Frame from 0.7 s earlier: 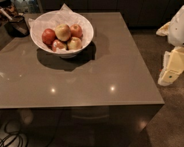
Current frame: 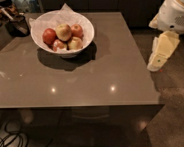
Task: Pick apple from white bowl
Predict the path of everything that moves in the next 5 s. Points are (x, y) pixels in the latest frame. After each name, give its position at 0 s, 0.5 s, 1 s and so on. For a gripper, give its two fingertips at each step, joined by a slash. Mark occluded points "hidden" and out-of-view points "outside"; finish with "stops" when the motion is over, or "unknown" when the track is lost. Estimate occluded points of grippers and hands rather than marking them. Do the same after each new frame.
robot gripper: (152, 69)/(150, 26) (143, 59)/(142, 17) (133, 50)/(133, 9) (117, 41)/(119, 5) (99, 29)/(103, 0) (94, 27)/(97, 0) (83, 27)/(86, 0) (76, 28)/(79, 1) (73, 30)/(75, 2) (69, 32)/(71, 4) (67, 34)/(67, 6)

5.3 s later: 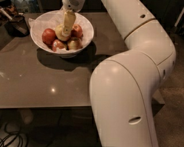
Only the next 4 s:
yellow-red apple: (63, 32) (63, 32) (63, 32) (63, 32) (63, 32) (63, 31) (63, 30) (62, 27) (61, 21)
robot gripper: (65, 35)/(65, 8) (63, 38)/(62, 11) (63, 41)/(62, 15) (63, 42)/(63, 17) (63, 41)/(63, 21) (63, 39)/(63, 25) (62, 38)/(63, 24) (61, 36)/(63, 21) (60, 30)/(62, 15)

